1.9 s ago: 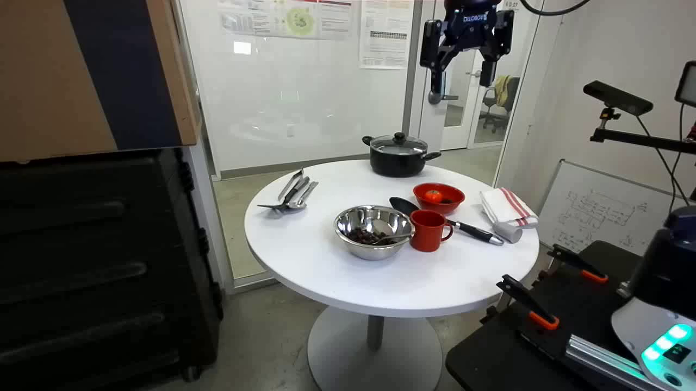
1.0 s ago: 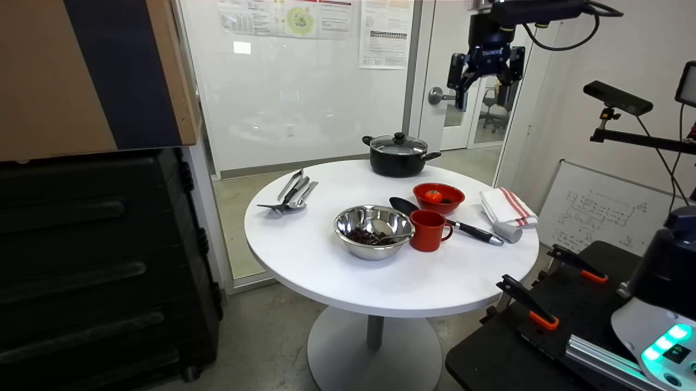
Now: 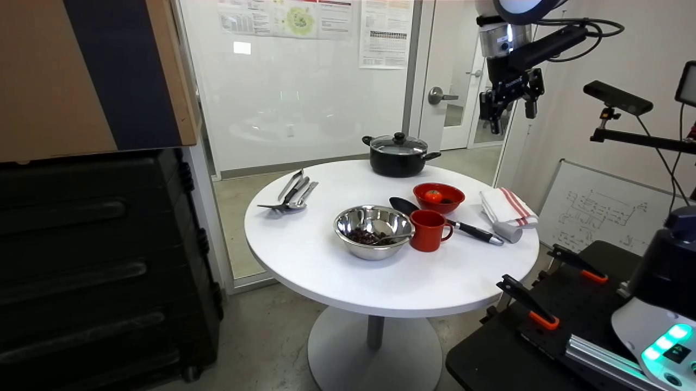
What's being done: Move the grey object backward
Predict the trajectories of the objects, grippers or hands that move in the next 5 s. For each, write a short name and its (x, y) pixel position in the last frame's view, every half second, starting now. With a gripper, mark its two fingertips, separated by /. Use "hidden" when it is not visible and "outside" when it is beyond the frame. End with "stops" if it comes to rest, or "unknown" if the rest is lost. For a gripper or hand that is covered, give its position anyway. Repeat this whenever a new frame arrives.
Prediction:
small grey cup: (508, 231) (508, 231) (508, 231) (508, 231) (508, 231) (508, 231) (508, 231) (509, 231) (507, 225) (496, 220) (479, 220)
gripper: (529, 118)/(499, 134) (549, 133)/(516, 147) (572, 172)/(537, 181) (566, 178)/(531, 188) (561, 199)/(527, 205) (548, 219)/(517, 223) (533, 229)/(504, 233) (524, 237)/(502, 239) (516, 238)/(506, 239) (511, 211)/(511, 211) (514, 192)/(506, 192)

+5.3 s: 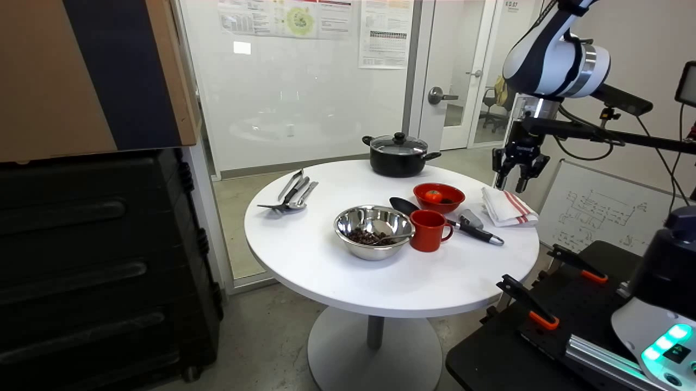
small grey cup: (470, 220) (470, 220) (470, 220) (471, 220) (471, 220) (474, 215) (478, 199) (483, 183) (457, 158) (429, 140) (419, 134)
gripper: (518, 192)/(501, 190) (513, 195)/(483, 192) (500, 207)/(471, 206) (488, 214)/(460, 213) (487, 219)/(460, 218) (485, 221)/(463, 220) (480, 221)/(466, 220) (492, 201)/(477, 199) (465, 162)/(452, 156) (424, 145)/(413, 135) (424, 145)/(413, 136)

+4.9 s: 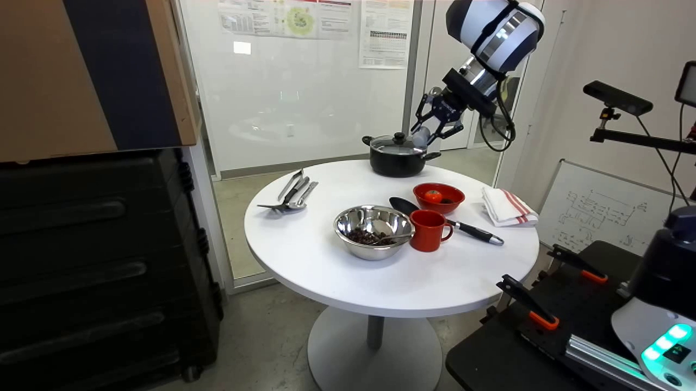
small grey cup: (420, 137) (411, 119) (409, 127) (408, 137) (405, 148) (396, 159) (389, 170) (390, 170) (393, 182) (399, 194) (403, 198)
gripper: (424, 145)/(413, 136) (414, 126)/(404, 115) (402, 108)/(393, 97) (414, 133)/(405, 126) (407, 144)/(397, 139) (396, 148)/(387, 145) (390, 167)/(381, 168) (391, 165)/(383, 167) (393, 160)/(378, 164) stops

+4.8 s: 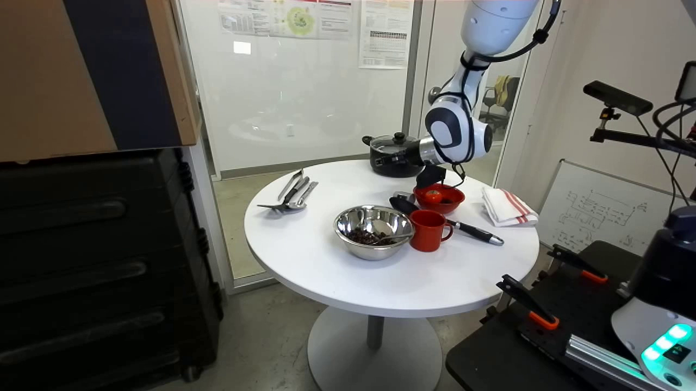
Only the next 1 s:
gripper: (392, 160)/(376, 164) (383, 152)/(364, 150) (383, 122)/(364, 107)

